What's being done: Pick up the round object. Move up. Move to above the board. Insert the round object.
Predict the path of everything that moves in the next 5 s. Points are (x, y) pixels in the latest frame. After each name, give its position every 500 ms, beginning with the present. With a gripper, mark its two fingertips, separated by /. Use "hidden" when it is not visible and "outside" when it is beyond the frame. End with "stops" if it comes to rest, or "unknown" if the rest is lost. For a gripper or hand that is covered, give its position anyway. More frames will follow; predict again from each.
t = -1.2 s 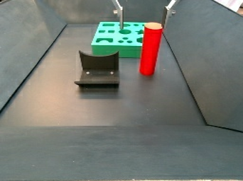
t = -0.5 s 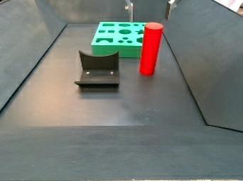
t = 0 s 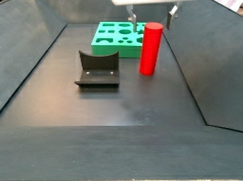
red cylinder: (150, 49) (151, 48) (150, 48) (149, 48) (156, 38) (167, 29) (177, 17) (161, 6) (150, 3) hidden hidden
gripper: (137, 31)/(166, 29) (143, 39)/(160, 37) (143, 38)/(156, 38) (144, 38)/(156, 38) (146, 26)/(159, 26) (161, 15)/(176, 15) outside outside outside outside outside

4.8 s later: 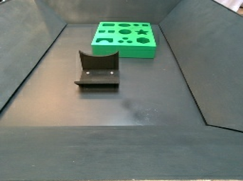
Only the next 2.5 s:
red cylinder: hidden (134, 1) (127, 4) (123, 8) (125, 11) (126, 14)
gripper: outside outside outside outside outside (121, 0)/outside

